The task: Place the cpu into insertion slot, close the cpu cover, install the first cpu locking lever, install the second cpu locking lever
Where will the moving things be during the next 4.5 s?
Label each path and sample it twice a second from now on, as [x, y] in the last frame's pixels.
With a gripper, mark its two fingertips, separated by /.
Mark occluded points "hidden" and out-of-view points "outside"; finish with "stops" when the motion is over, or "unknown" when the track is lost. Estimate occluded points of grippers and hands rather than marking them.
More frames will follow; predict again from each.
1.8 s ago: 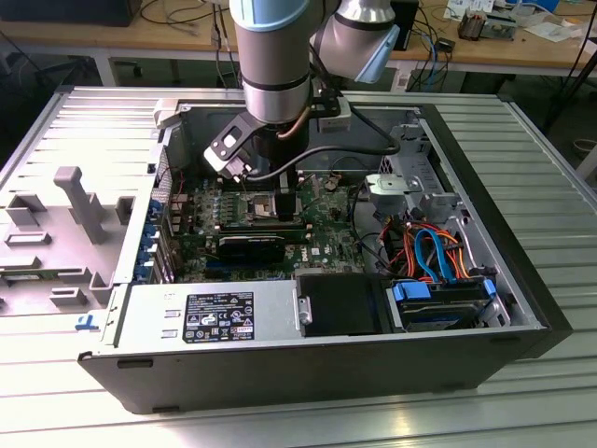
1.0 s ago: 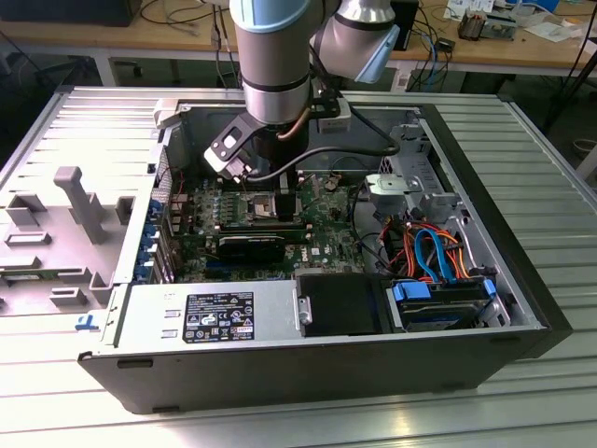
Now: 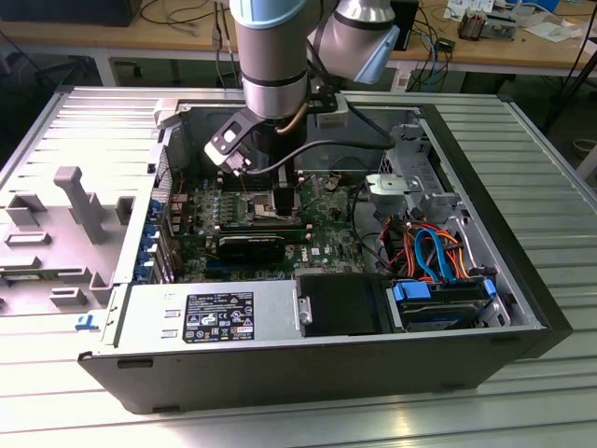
gripper: [285, 213]/[283, 192] [280, 208]/[279, 188] [278, 208]/[277, 189] [275, 208]/[274, 189] [273, 210]/[272, 191] [272, 214]/[271, 196] stops

